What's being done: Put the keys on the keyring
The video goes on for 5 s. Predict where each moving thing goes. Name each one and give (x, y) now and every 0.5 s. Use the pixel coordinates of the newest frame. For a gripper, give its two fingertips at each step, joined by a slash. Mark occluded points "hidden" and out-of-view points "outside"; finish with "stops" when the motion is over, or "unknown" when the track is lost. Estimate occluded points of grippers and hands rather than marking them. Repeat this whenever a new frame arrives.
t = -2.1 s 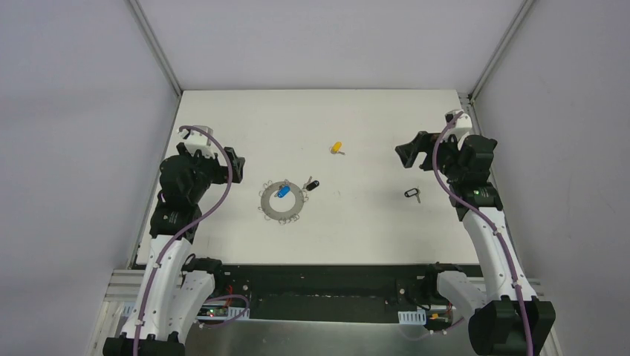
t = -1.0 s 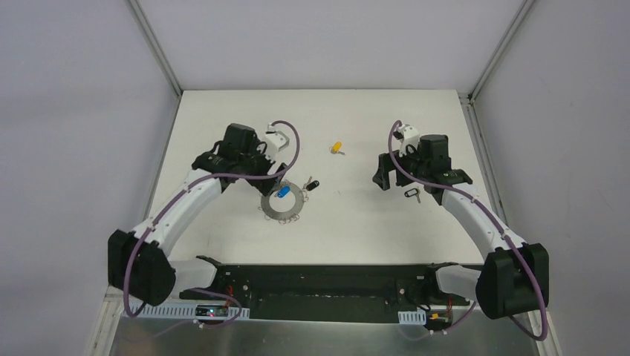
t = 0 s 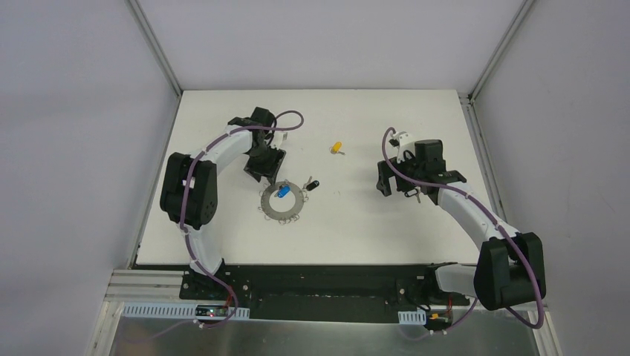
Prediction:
metal keyring disc with tagged keys: (282, 201) (282, 201) (282, 201) (282, 201) (282, 201) (282, 200) (282, 200) (289, 194) (308, 187) (326, 180) (341, 183)
robot's left gripper: (260, 179)/(274, 184) (256, 186)/(269, 189) (253, 199)/(265, 204) (254, 208)/(260, 218) (259, 197)/(261, 209) (262, 204)/(262, 212) (264, 205)/(264, 207) (270, 192)/(270, 195) (302, 171)/(303, 172) (332, 162)/(332, 164) (345, 159)/(345, 159)
robot's right gripper: (378, 186)/(401, 176) (378, 189)/(400, 179) (377, 190)/(400, 181) (377, 195)/(399, 185) (376, 197)/(398, 188) (376, 202)/(397, 193) (376, 202)/(397, 193) (371, 193)/(391, 183) (359, 170)/(371, 157) (349, 165)/(354, 156) (344, 165)/(346, 160)

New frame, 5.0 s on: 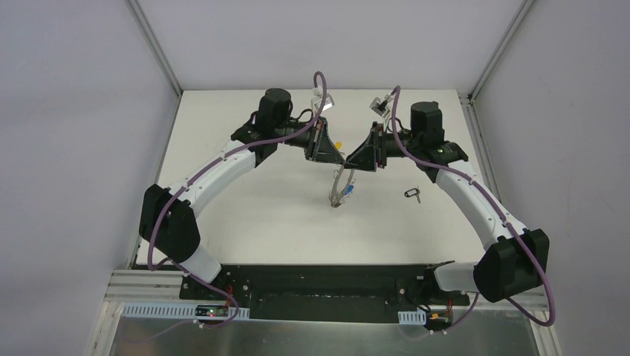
metal keyring disc with tagged keys: (342, 183) (340, 183) (339, 183) (339, 180) (334, 178) (330, 176) (328, 174) (322, 170) (326, 170) stops
robot's left gripper: (345, 158)/(346, 159) (347, 156)/(348, 157) (346, 157)/(346, 158) (345, 155)/(346, 156) (337, 157)/(337, 158) (332, 156)/(333, 156) (330, 153)/(331, 154) (328, 152)/(330, 153) (329, 153)/(332, 154) (328, 149)/(332, 151) (324, 152)/(329, 156)
robot's right gripper: (344, 165)/(346, 160) (344, 163)/(345, 160) (344, 162)/(344, 162) (346, 160)/(346, 160) (338, 171)/(345, 160) (328, 176)/(337, 167) (324, 175)/(333, 169) (330, 167)/(331, 167) (336, 166)/(337, 166) stops

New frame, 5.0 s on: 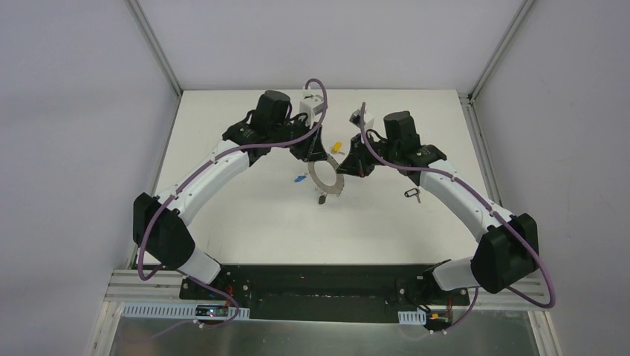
metal keyring disc with tagged keys: (326, 174) (327, 174) (329, 176) (330, 175) (332, 172) (338, 174) (344, 175) (344, 182) (340, 193) stops
robot's left gripper: (323, 152)/(328, 156) (327, 155)/(331, 159) (331, 156)/(332, 157) (337, 151)/(338, 152) (341, 148)/(342, 149) (350, 146)/(351, 147) (352, 148)/(352, 149) (353, 149)/(353, 149) (344, 153)/(345, 160) (345, 168)/(345, 177) (350, 173)/(350, 176)
robot's right gripper: (338, 169)/(338, 169) (339, 169)/(339, 169) (340, 171)/(340, 171) (341, 169)/(341, 169) (339, 164)/(343, 161) (356, 154)/(360, 149) (356, 153)/(359, 150) (355, 151)/(355, 151) (351, 166)/(351, 166) (350, 172)/(350, 172) (349, 174)/(349, 173)

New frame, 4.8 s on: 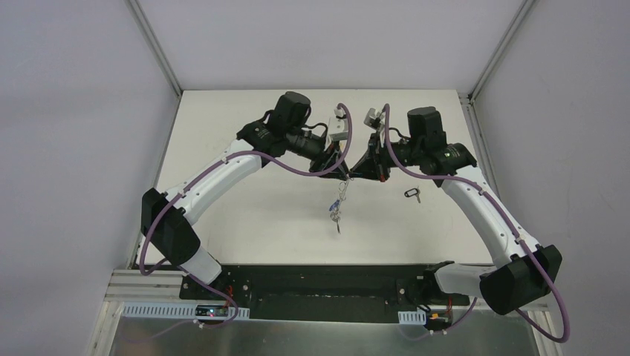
metal keyring disc with tagged keys: (343, 196) (345, 192) (357, 185) (357, 183) (358, 184) (357, 184) (351, 188) (346, 196) (346, 195) (344, 198) (348, 195)
robot's left gripper: (350, 170)/(349, 177) (351, 174)/(351, 176) (359, 161)/(359, 163) (362, 155)/(362, 156) (362, 157)/(362, 158) (361, 159)/(361, 160) (351, 167)/(351, 173) (350, 176)/(349, 182) (350, 177)/(349, 182) (351, 173)/(350, 179) (353, 172)/(353, 176)
robot's right gripper: (349, 174)/(349, 173) (350, 174)/(351, 172) (363, 165)/(365, 159) (363, 166)/(365, 160) (362, 162)/(363, 160) (362, 162)/(362, 162) (357, 175)/(357, 175) (355, 179)/(355, 179) stops

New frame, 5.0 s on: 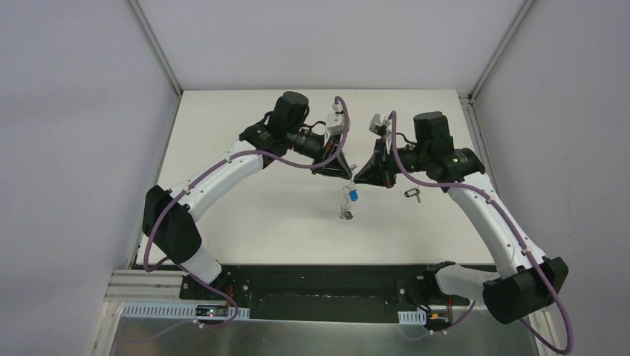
metal keyring disc with tagged keys: (348, 195) (350, 196) (352, 191) (355, 189) (356, 189) (355, 189) (364, 193) (379, 216) (391, 227) stops
robot's left gripper: (354, 173)/(353, 175) (352, 177)/(352, 178) (357, 169)/(357, 170) (358, 167)/(359, 168) (359, 167)/(359, 168) (358, 167)/(359, 168) (347, 161)/(349, 172) (356, 163)/(366, 169) (409, 176)/(419, 178) (419, 184)/(429, 183) (411, 188)/(421, 188)
robot's right gripper: (354, 180)/(354, 179) (357, 176)/(359, 172) (362, 173)/(365, 166) (361, 171)/(363, 167) (359, 170)/(360, 168) (359, 169)/(359, 169) (373, 174)/(373, 174) (396, 200)/(396, 200) (399, 212)/(399, 212) stops

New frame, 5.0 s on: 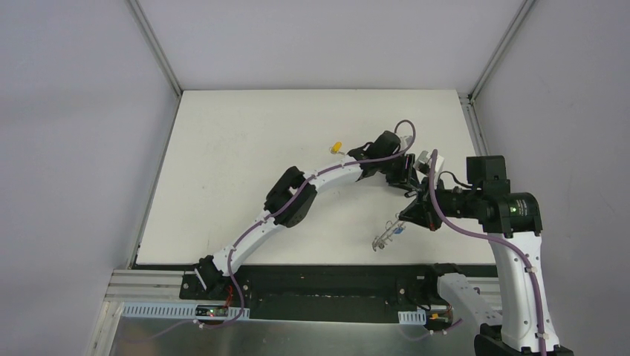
key with black-framed tag: (413, 194) (399, 198) (350, 203) (335, 205) (331, 205) (327, 205) (326, 210) (323, 212) stops
robot's left gripper: (411, 188)/(421, 188) (396, 194)/(404, 196) (344, 200)/(352, 205) (334, 192)/(344, 201) (327, 195)/(336, 203) (327, 197)/(331, 201) (327, 202)/(329, 203) (329, 203)/(331, 204) (328, 206)/(330, 208) stops

